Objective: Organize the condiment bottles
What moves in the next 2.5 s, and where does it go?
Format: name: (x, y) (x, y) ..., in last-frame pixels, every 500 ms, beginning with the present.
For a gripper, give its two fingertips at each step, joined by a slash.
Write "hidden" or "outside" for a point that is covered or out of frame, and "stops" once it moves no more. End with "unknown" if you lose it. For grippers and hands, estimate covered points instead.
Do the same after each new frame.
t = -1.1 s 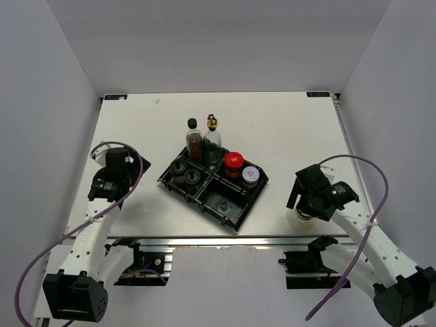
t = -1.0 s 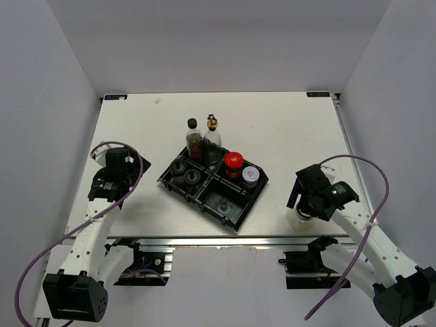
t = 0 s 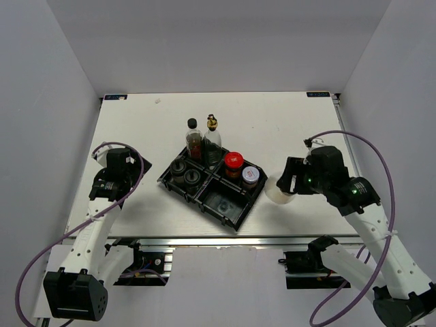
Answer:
clear glass jar: (281, 188) (245, 193) (231, 193) (228, 197) (226, 201) (225, 202)
robot's right gripper: (277, 183)/(296, 184) (245, 190)/(258, 183) (227, 190)/(242, 184) (223, 194)/(239, 189) (220, 198)/(237, 193) (219, 185)/(239, 179)

